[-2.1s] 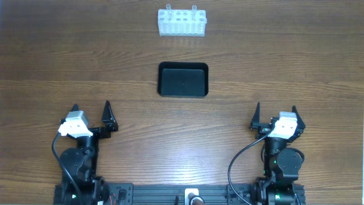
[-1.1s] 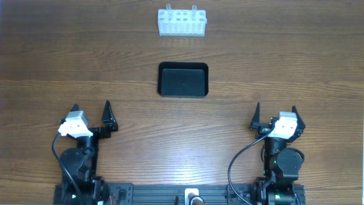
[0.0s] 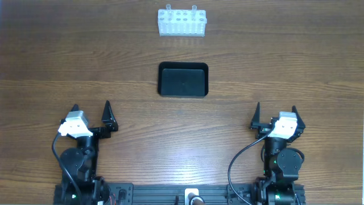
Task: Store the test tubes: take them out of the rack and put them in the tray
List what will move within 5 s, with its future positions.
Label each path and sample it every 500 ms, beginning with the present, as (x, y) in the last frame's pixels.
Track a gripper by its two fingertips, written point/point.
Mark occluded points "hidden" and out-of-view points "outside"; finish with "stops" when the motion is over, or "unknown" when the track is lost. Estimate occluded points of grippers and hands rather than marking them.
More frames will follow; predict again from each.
left gripper: (76, 104)/(107, 101) (75, 101)/(106, 97) (96, 58)/(129, 56) (117, 15)/(151, 14) (136, 13)/(167, 12) (156, 10)/(183, 10) (157, 11)/(184, 11) (159, 13)/(186, 13) (167, 14)/(176, 14) (168, 14)/(173, 14) (168, 14)/(173, 14)

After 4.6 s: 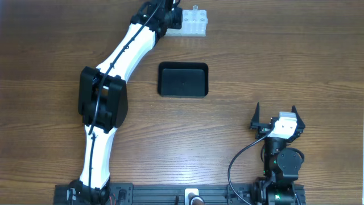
clear test tube: (171, 22) (170, 22) (170, 22) (166, 18) (162, 29) (162, 57) (167, 72) (170, 74) (169, 78) (169, 80) (169, 82)
left gripper: (168, 14)/(173, 14) (168, 14)/(173, 14) (168, 14)/(172, 14) (164, 9)/(169, 9) (159, 19)/(164, 19) (159, 46)/(164, 46) (164, 60)/(169, 60) (167, 63)/(172, 63) (167, 66)/(171, 66) (167, 68)/(172, 68) (167, 69)/(173, 69)

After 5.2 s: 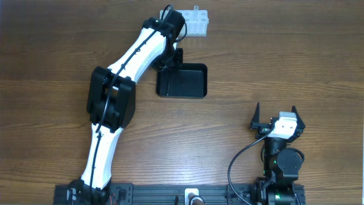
left gripper: (167, 69)/(173, 69) (163, 61)/(181, 61) (159, 34)/(184, 34) (158, 10)/(186, 10) (160, 9)/(185, 9) (162, 8)/(181, 8) (166, 9)/(176, 9) (169, 10)/(174, 10) (171, 10)/(176, 10) (172, 7)/(176, 7) (171, 3)/(176, 3)

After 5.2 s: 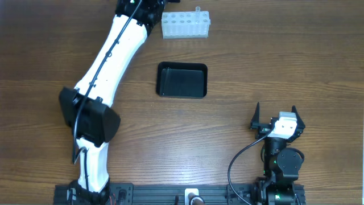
clear test tube: (167, 6) (169, 41) (168, 67) (170, 71) (172, 76) (174, 80) stops
left gripper: outside (167, 31)/(171, 31) (166, 55)/(170, 55) (168, 59)/(172, 59) (170, 64)/(174, 64) (172, 69)/(176, 69) (173, 69)/(178, 69) (173, 70)/(179, 70) (169, 70)/(183, 70) (161, 39)/(191, 39) (130, 26)/(167, 24)

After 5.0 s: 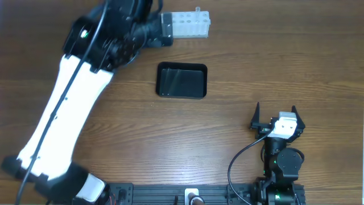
left gripper: (130, 26)/(167, 24) (98, 64)/(138, 62) (78, 73)/(113, 69) (62, 87)/(94, 85) (66, 96)/(98, 92) (70, 102)/(101, 98) (72, 104)/(104, 100) stops
right gripper: (259, 102)/(294, 105) (259, 102)/(294, 105) (259, 102)/(294, 105) (259, 102)/(294, 105) (259, 102)/(294, 105) (259, 102)/(294, 105) (259, 102)/(294, 105) (259, 102)/(294, 105) (259, 102)/(294, 105) (262, 92)/(299, 95) (266, 80)/(305, 83)

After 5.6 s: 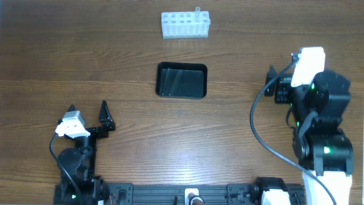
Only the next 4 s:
right gripper: (271, 65)/(313, 68) (238, 31)/(276, 31) (205, 7)/(239, 7) (189, 7)/(219, 7) (185, 11)/(212, 11) (187, 13)/(206, 13) (193, 13)/(200, 13) stops

